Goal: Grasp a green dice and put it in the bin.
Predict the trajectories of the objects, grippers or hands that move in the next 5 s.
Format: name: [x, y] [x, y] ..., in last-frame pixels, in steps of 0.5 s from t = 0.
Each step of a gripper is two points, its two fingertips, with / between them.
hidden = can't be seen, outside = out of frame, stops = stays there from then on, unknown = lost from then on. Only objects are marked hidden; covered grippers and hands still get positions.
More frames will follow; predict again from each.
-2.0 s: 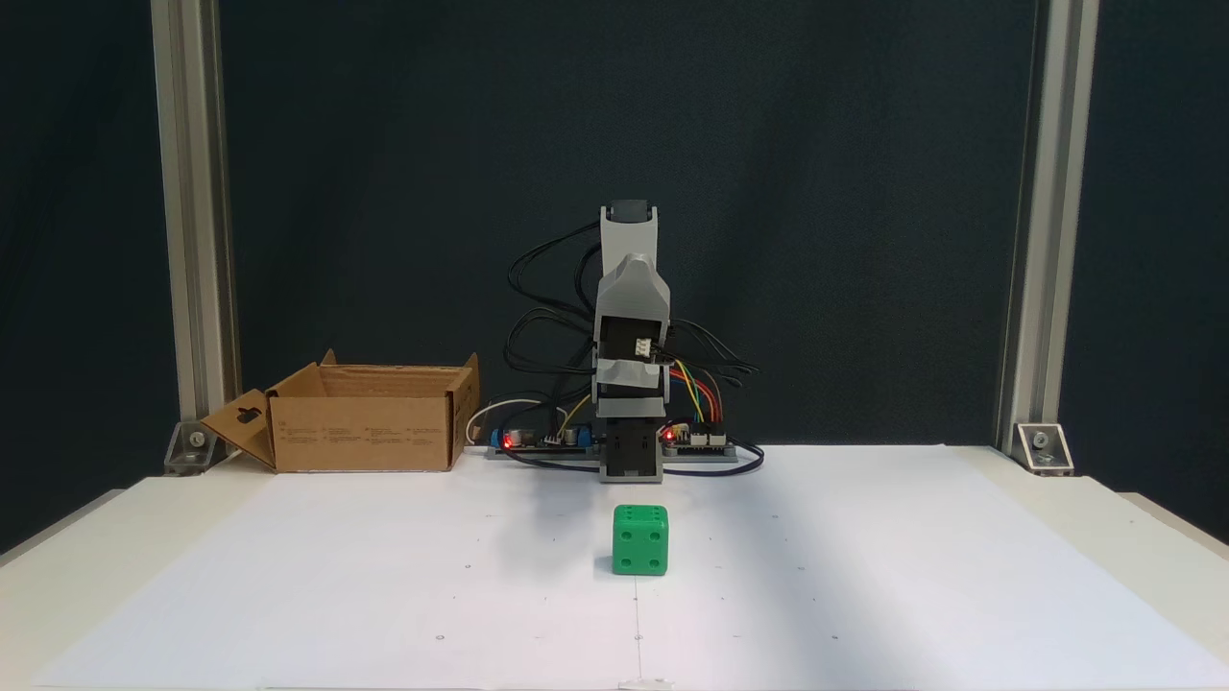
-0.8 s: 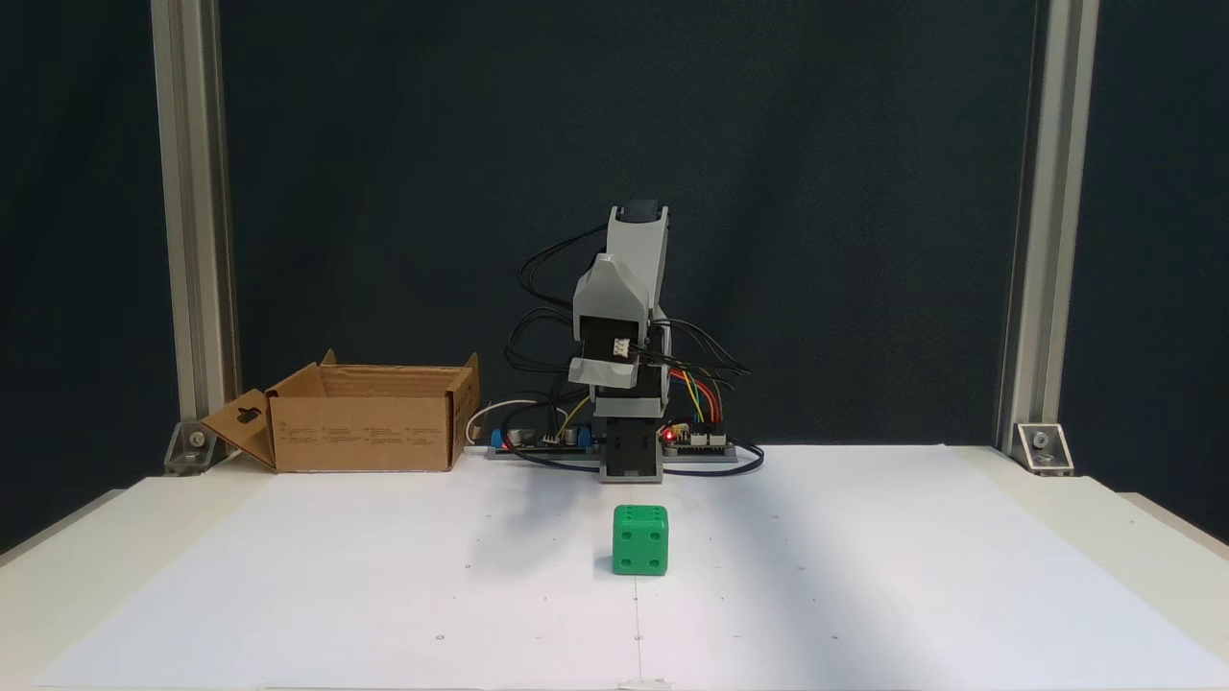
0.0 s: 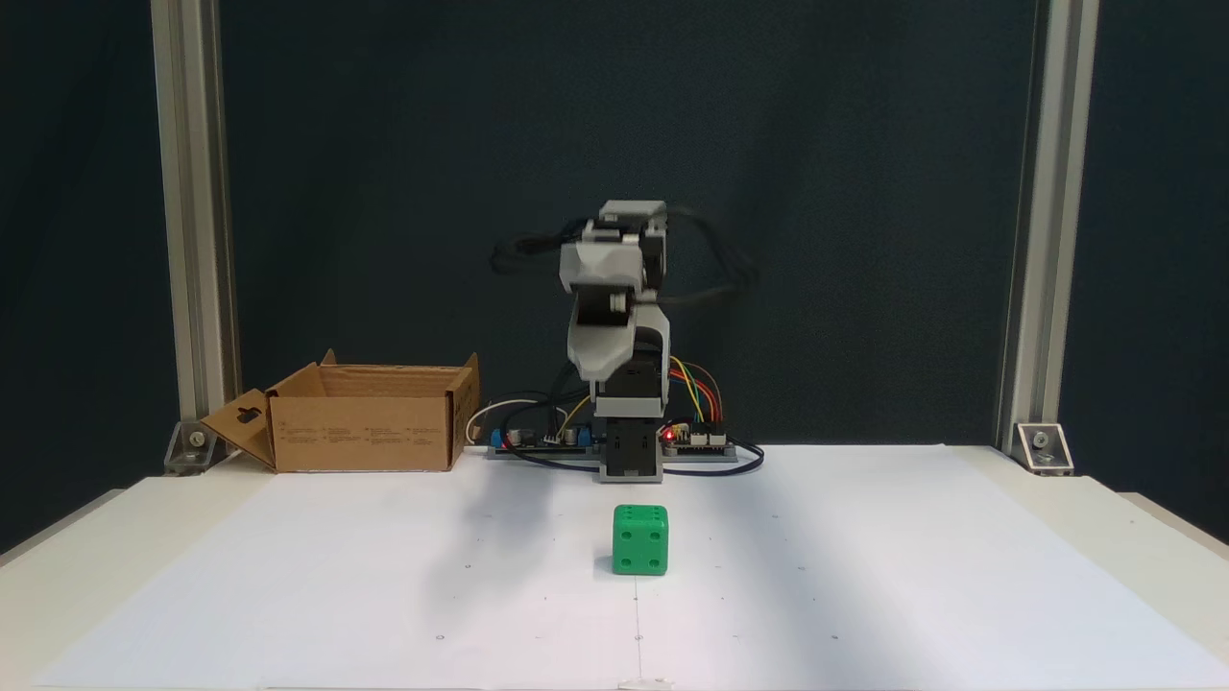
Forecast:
grey robot gripper: [592, 378]/[593, 372] [618, 240]/[620, 238] [632, 355]/[634, 351] [625, 392]/[627, 385] [618, 429]/[620, 419] [615, 454]/[617, 445] [620, 466]/[623, 459] [629, 478]/[632, 471] [638, 494]/[640, 486] [641, 532]/[643, 518] [637, 557]/[638, 539]

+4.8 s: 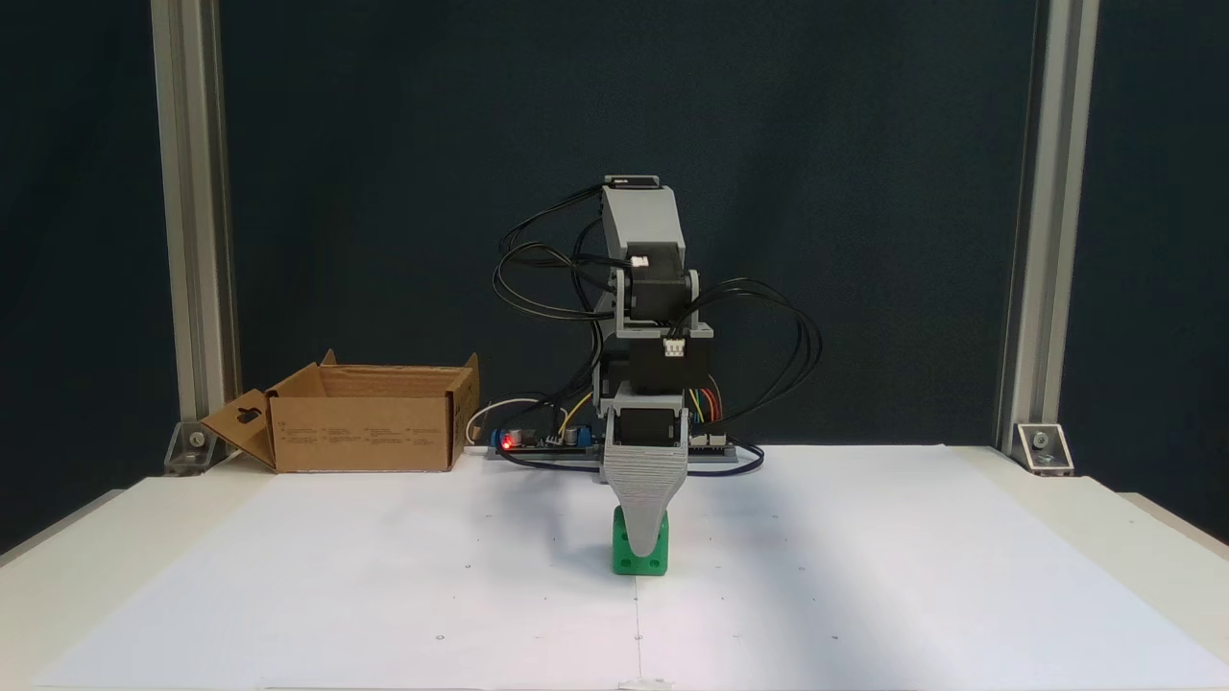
green dice: [639, 539] [639, 539] [639, 539] [639, 539] [639, 532] [625, 432] [536, 324] [410, 310] [380, 319] hidden hidden
grey robot gripper: [641, 553]/[641, 536] [630, 562]/[632, 543] [628, 568]/[630, 546] [630, 572]/[632, 549] [631, 567]/[633, 544] [613, 464]/[617, 449] [509, 347]/[540, 347] [368, 323]/[433, 333] [343, 333]/[405, 343] [322, 350]/[396, 361] [306, 331]/[386, 352]

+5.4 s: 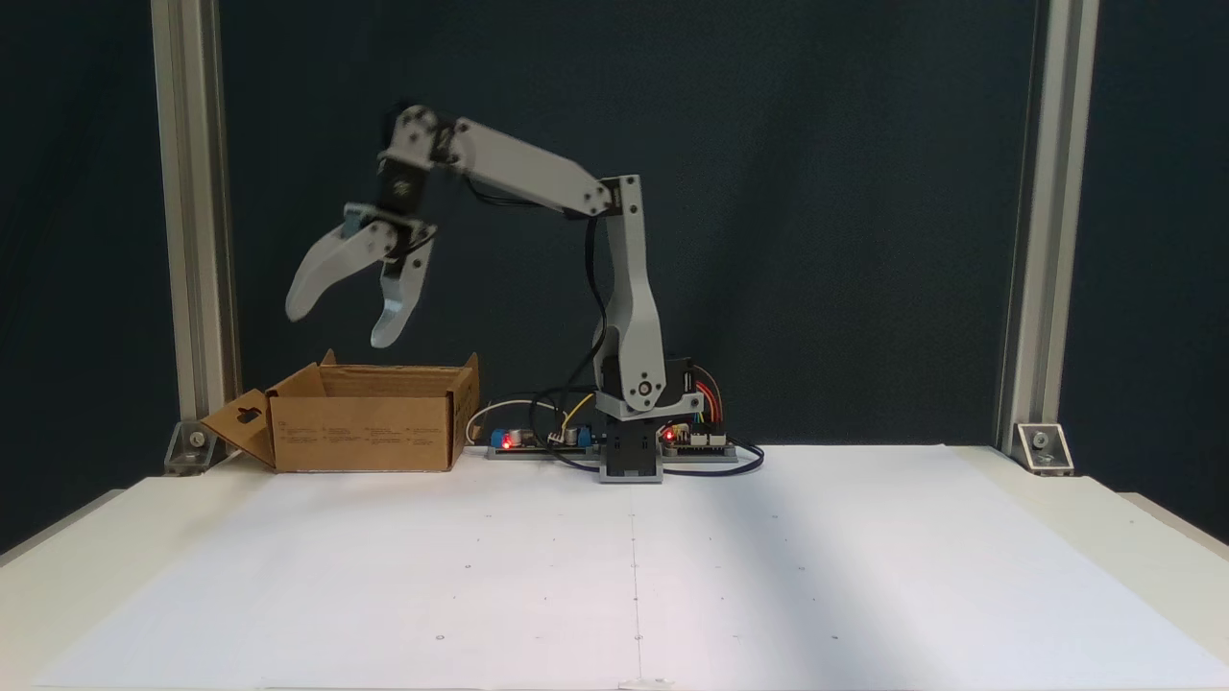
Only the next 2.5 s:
grey robot gripper: [294, 317]/[378, 345] [505, 353]/[538, 367] [623, 386]/[629, 408] [611, 448]/[619, 475] [614, 509]/[616, 505] [619, 496]/[621, 490]

